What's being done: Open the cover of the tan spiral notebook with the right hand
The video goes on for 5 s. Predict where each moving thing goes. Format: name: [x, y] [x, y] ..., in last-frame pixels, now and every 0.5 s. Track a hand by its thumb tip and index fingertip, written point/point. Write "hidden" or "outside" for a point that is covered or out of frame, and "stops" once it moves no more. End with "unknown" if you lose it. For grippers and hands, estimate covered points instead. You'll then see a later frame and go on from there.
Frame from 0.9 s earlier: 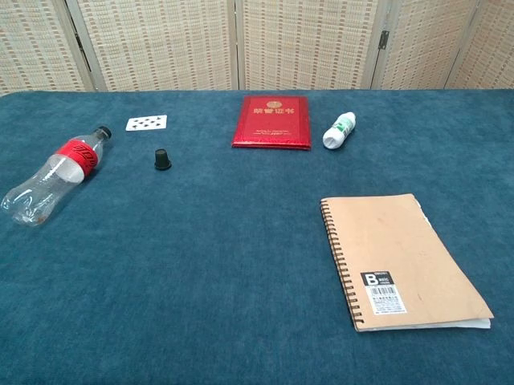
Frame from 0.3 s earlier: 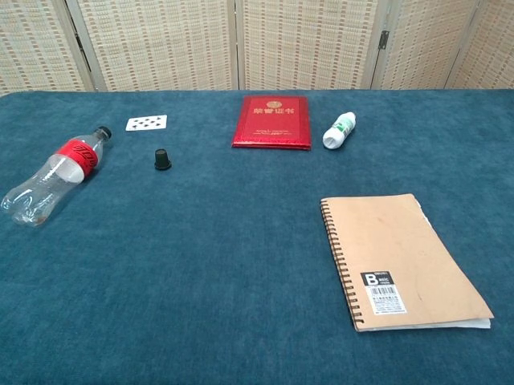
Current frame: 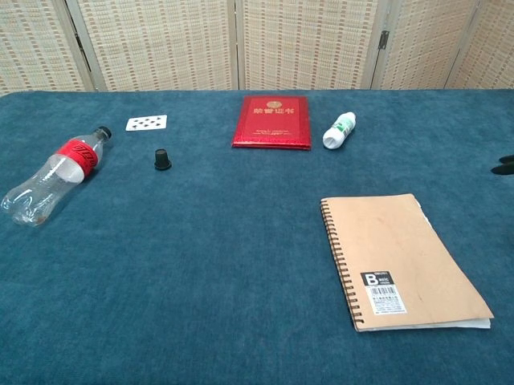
tan spiral notebook: [396, 262] [396, 262] [396, 262] [395, 262] [390, 260] [382, 252] [370, 247] [339, 254] [324, 256] [323, 253] [323, 251]
right robot hand: [512, 257]/[492, 170] [479, 265]/[432, 189] [468, 265]/[421, 192] [461, 267]/[416, 194] [449, 264]/[408, 191] [433, 251]/[383, 167] [354, 216]/[306, 132] [282, 230]/[242, 156] outside outside outside

